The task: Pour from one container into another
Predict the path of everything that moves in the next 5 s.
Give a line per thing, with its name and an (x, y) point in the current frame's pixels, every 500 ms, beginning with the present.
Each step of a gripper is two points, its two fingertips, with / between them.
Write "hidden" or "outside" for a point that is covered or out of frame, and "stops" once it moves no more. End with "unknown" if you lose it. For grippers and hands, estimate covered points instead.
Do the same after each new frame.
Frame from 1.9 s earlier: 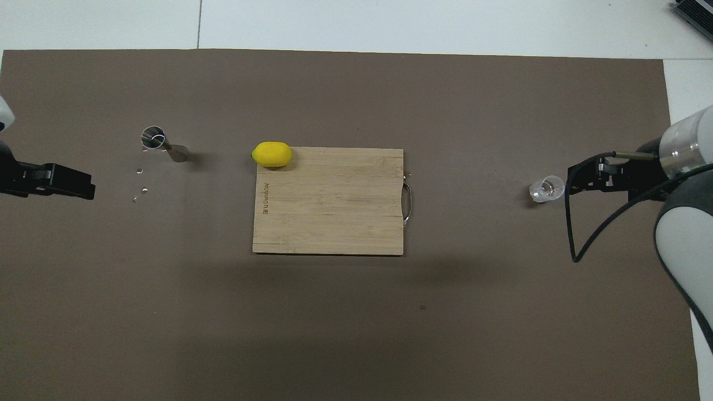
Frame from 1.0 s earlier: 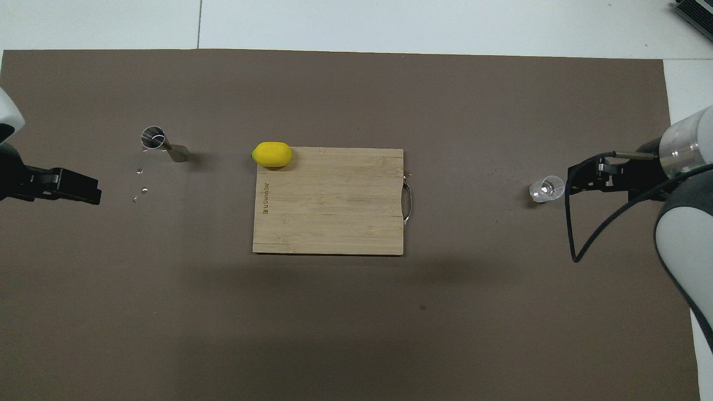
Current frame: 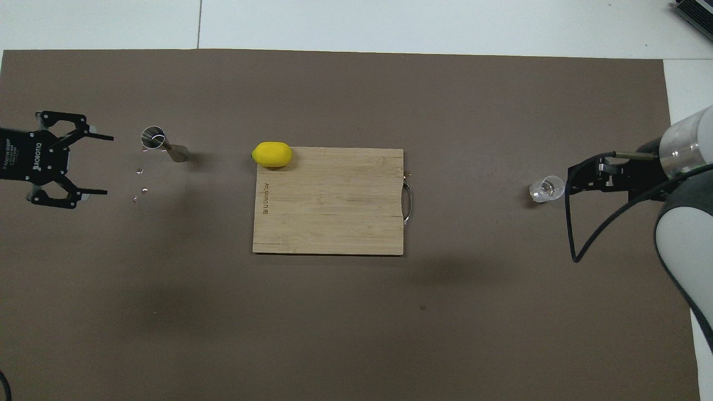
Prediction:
metal jigger: (164, 144) (164, 144) (164, 144) (164, 144) (164, 144) (164, 144) (166, 143) (189, 130) (257, 133) (341, 152) (364, 163)
robot's left gripper: (104, 139)/(99, 189) (110, 132)/(126, 174) (124, 131)/(145, 165) (131, 125)/(154, 158) (136, 121)/(160, 152) (142, 122)/(162, 146) (147, 126)/(160, 142) (172, 109)/(184, 128) (260, 113)/(269, 135) (344, 136)/(356, 157) (365, 154)/(377, 174)

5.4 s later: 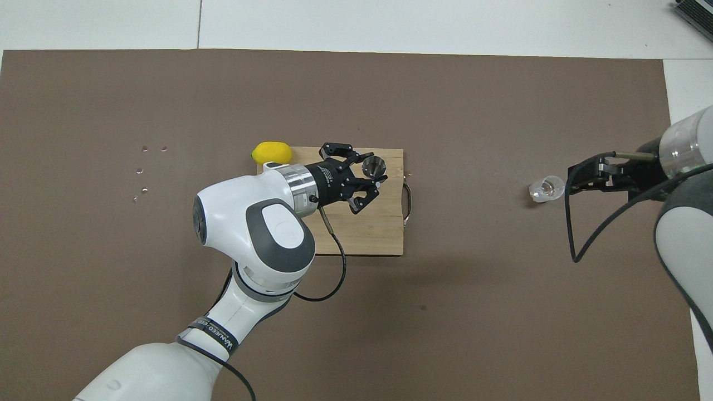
small clear glass: (546, 189) (546, 189) (546, 189) (546, 189) (546, 189) (546, 189) (546, 189) (546, 189) (545, 184) (528, 171) (476, 152)
robot's left gripper: (372, 154)/(384, 174) (375, 156)/(386, 175) (368, 150)/(389, 186) (371, 145)/(384, 190) (286, 113)/(292, 163) (215, 86)/(216, 138) (146, 96)/(125, 143) (123, 144)/(74, 164) (107, 182)/(50, 188) (93, 188)/(31, 191) (90, 188)/(28, 192)
robot's right gripper: (629, 196)/(572, 188) (637, 196)/(580, 185) (637, 182)/(588, 153) (615, 181)/(587, 139) (594, 177)/(576, 137) (578, 188)/(564, 151) (565, 194)/(554, 157) (552, 205)/(541, 169) (541, 197)/(535, 176) (530, 182)/(526, 162) (472, 166)/(471, 144)

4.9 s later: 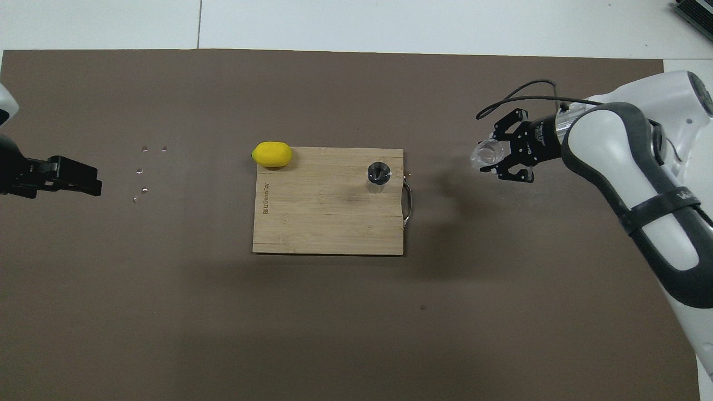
small clear glass: (488, 154) (431, 147) (401, 153) (397, 156) (396, 160) hidden hidden hidden hidden (417, 153) (455, 158)
robot's left gripper: (90, 188)/(28, 191) (91, 189)/(29, 192) (94, 189)/(31, 192) (106, 191)/(44, 192) (91, 190)/(29, 193) stops
robot's right gripper: (483, 168)/(481, 146) (430, 164)/(428, 141) (405, 167)/(400, 145) (412, 164)/(404, 142) (409, 162)/(398, 140) (413, 162)/(398, 143) (414, 163)/(397, 146) (414, 162)/(397, 145) (405, 172)/(389, 154) (420, 170)/(408, 150) (455, 166)/(450, 144)

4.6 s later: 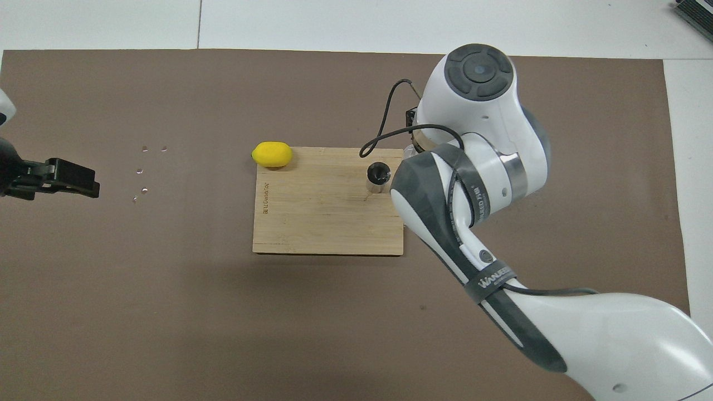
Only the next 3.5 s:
small clear glass: (417, 153) (468, 160) (517, 171) (540, 187) stops
robot's right gripper: (428, 168)/(417, 147) (467, 166)/(463, 144) (513, 183)/(513, 163) (536, 203)/(534, 182) (540, 210)/(536, 172) (536, 209)/(521, 172) (540, 199)/(506, 179) (586, 165)/(538, 155)

